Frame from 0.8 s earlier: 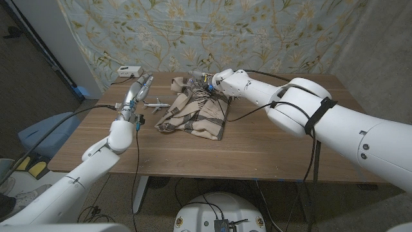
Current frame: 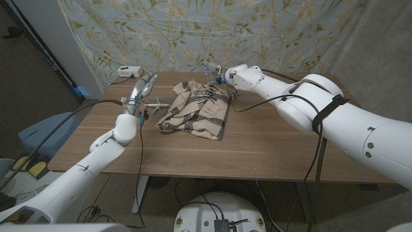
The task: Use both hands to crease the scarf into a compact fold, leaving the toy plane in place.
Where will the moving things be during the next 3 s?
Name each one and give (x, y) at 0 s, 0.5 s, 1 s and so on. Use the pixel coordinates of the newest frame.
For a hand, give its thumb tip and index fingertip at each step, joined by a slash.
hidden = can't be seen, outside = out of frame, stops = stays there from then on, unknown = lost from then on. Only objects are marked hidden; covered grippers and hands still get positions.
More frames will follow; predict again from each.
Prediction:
left hand: (156, 75)/(153, 73) (158, 75)/(158, 73) (159, 79)/(161, 71) (162, 80)/(166, 69) (168, 80)/(171, 68) (171, 81)/(172, 70) (171, 85)/(171, 73)
right hand: (209, 81)/(205, 69) (219, 70)/(212, 58) (237, 74)/(233, 64) (252, 75)/(249, 64) (264, 73)/(262, 60) (276, 75)/(275, 62) (284, 77)/(284, 63)

